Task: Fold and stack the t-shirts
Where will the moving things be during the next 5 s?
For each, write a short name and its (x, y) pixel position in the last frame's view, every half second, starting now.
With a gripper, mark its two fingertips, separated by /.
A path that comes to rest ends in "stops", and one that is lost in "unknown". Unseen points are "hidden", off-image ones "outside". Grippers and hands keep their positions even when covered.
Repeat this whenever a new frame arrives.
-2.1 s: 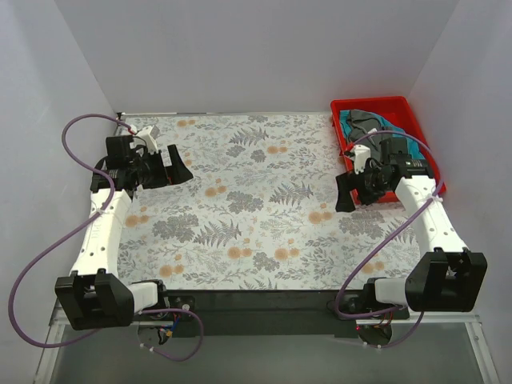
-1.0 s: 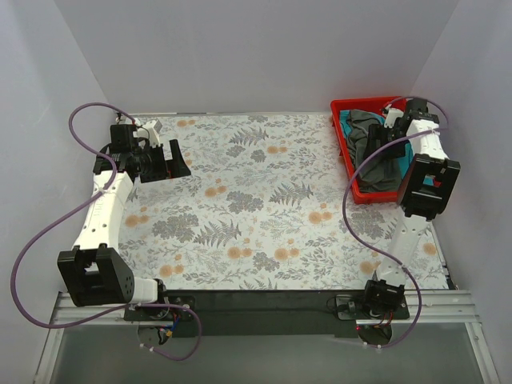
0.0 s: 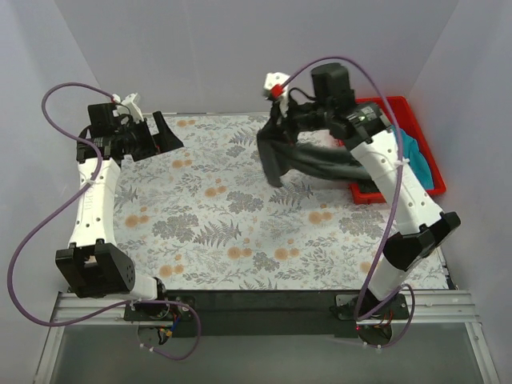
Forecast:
dark gray t-shirt: (310, 159) (238, 157) (211, 200) (220, 208) (220, 208) (222, 207) (227, 207) (230, 209) stops
robot's left gripper: (159, 151)/(182, 143) (149, 142)/(171, 132) (151, 158)/(174, 152) (151, 191)/(175, 191) (150, 201)/(172, 199) (148, 203)/(171, 199) (151, 204)/(169, 201) (162, 213)/(177, 209) (168, 223)/(181, 218) (164, 227)/(178, 222) (171, 217)/(174, 216)
robot's right gripper: (261, 132)/(261, 132) (249, 76)/(249, 76) (267, 150)/(271, 144) (289, 205)/(295, 195) (266, 239)/(269, 229) (262, 232)/(262, 232) (283, 208)/(283, 208) (284, 223)/(284, 223) (286, 227)/(287, 226) stops

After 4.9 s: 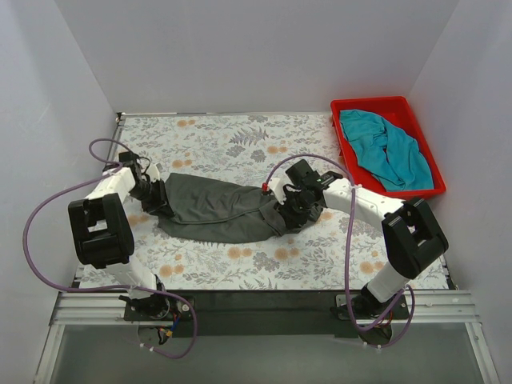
robot's left gripper: (171, 216)/(174, 215) (169, 213)/(174, 211) (168, 225)/(179, 220) (168, 226)/(177, 222) (168, 218)/(175, 215) (169, 216)/(178, 213) (173, 220)/(178, 218) (172, 206)/(174, 206) (172, 207)/(174, 207) (172, 207)/(174, 207) (172, 200)/(174, 199)
robot's right gripper: (288, 228)/(289, 225) (290, 227)/(292, 222) (290, 228)/(293, 222) (289, 230)/(294, 220) (291, 229)/(296, 219) (292, 228)/(297, 218) (293, 228)/(298, 217) (290, 234)/(295, 223) (282, 239)/(285, 229) (279, 246)/(282, 236) (286, 232)/(286, 232)

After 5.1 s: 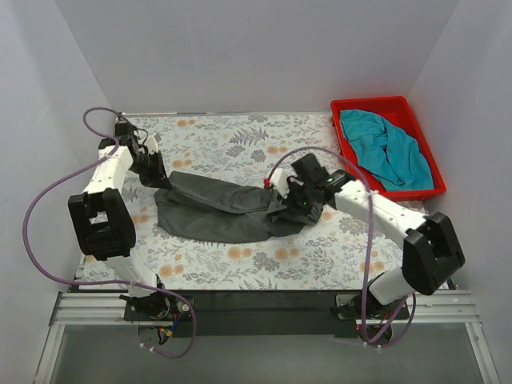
dark gray t-shirt: (228, 210) (233, 176) (233, 142) (248, 133) (243, 128) (237, 115) (237, 131) (244, 166) (248, 189) (248, 190) (247, 195)
robot's left gripper: (170, 188)/(172, 188) (153, 120)/(155, 120) (131, 95)/(133, 95) (116, 83)/(118, 83) (136, 64)/(138, 63) (120, 32)/(123, 32) (169, 178)/(170, 178) (167, 215)/(169, 216) (153, 230)/(155, 230) (148, 205)/(157, 209) (164, 213)/(170, 214)
robot's right gripper: (291, 212)/(291, 212) (325, 112)/(325, 112) (347, 91)/(347, 91) (381, 65)/(381, 65) (351, 38)/(351, 38) (373, 4)/(373, 4) (318, 172)/(318, 172) (313, 227)/(313, 227) (314, 254)/(313, 252) (317, 225)/(317, 221) (322, 231)/(323, 228)

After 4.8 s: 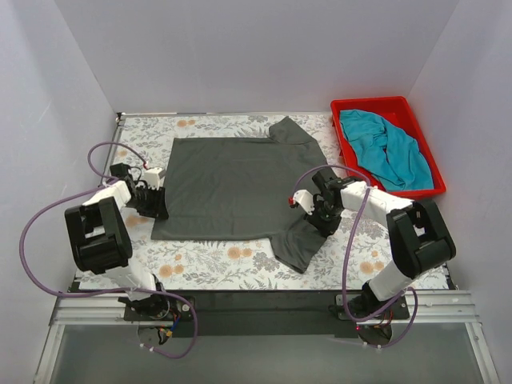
dark gray t-shirt: (248, 191) (246, 202) (246, 207) (246, 207) (246, 207) (246, 207) (246, 207) (246, 207) (246, 207) (245, 208) (245, 213)
robot's left gripper: (162, 217)/(167, 218) (153, 227)/(159, 228) (146, 161)/(161, 159) (160, 153)/(174, 150) (160, 153)/(174, 149) (165, 147)/(175, 146) (174, 150)/(179, 150) (176, 149)/(177, 149) (177, 151)/(178, 151) (169, 147)/(170, 148) (167, 156)/(168, 156)
robot's right gripper: (324, 236)/(325, 233) (322, 239)/(322, 235) (321, 157)/(325, 154) (308, 154)/(313, 150) (303, 151)/(309, 148) (302, 149)/(302, 149) (300, 150)/(300, 150) (303, 149)/(303, 149) (303, 142)/(303, 142) (304, 148)/(304, 148) (307, 153)/(307, 153)

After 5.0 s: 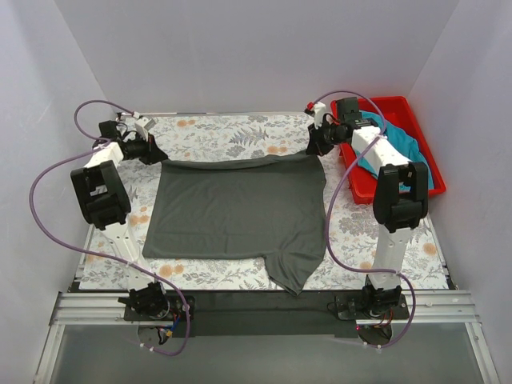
robot's left gripper: (167, 156)/(168, 156) (164, 160)/(165, 161) (165, 168)/(166, 169) (163, 178)/(164, 179) (162, 183)/(164, 185) (177, 163)/(182, 167) (217, 149)/(223, 152) (212, 155)/(218, 159) (199, 151)/(206, 153) (185, 150)/(192, 151) (174, 153)/(183, 154)
robot's right gripper: (307, 152)/(307, 152) (308, 166)/(308, 166) (307, 174)/(307, 174) (308, 183)/(308, 183) (309, 190)/(310, 189) (305, 171)/(309, 168) (299, 169)/(304, 167) (296, 172)/(300, 170) (295, 177)/(295, 177) (290, 204)/(290, 204) (297, 215)/(299, 210)

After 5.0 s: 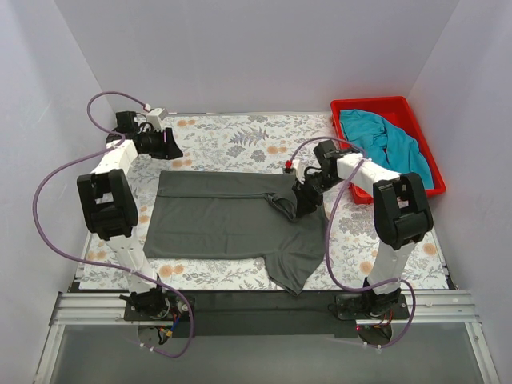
dark gray t-shirt: (244, 221) (244, 221) (244, 221) (244, 221) (244, 221) (244, 212) (246, 203) stops
robot's left gripper: (174, 153)/(183, 154) (161, 163)/(171, 163) (155, 167)/(165, 166) (160, 174)/(167, 173) (163, 173)/(165, 173) (163, 170)/(164, 170) (161, 163)/(165, 161) (173, 150)/(179, 150) (245, 166)/(250, 167) (265, 179)/(273, 181) (272, 175)/(280, 179)
robot's right gripper: (297, 215)/(299, 210) (315, 179)/(321, 174) (320, 182)/(325, 178) (321, 180)/(324, 179) (322, 177)/(322, 177) (324, 174)/(324, 174) (320, 160)/(323, 158) (308, 152)/(311, 149) (282, 177)/(285, 173) (291, 177)/(291, 177) (290, 182)/(290, 182)

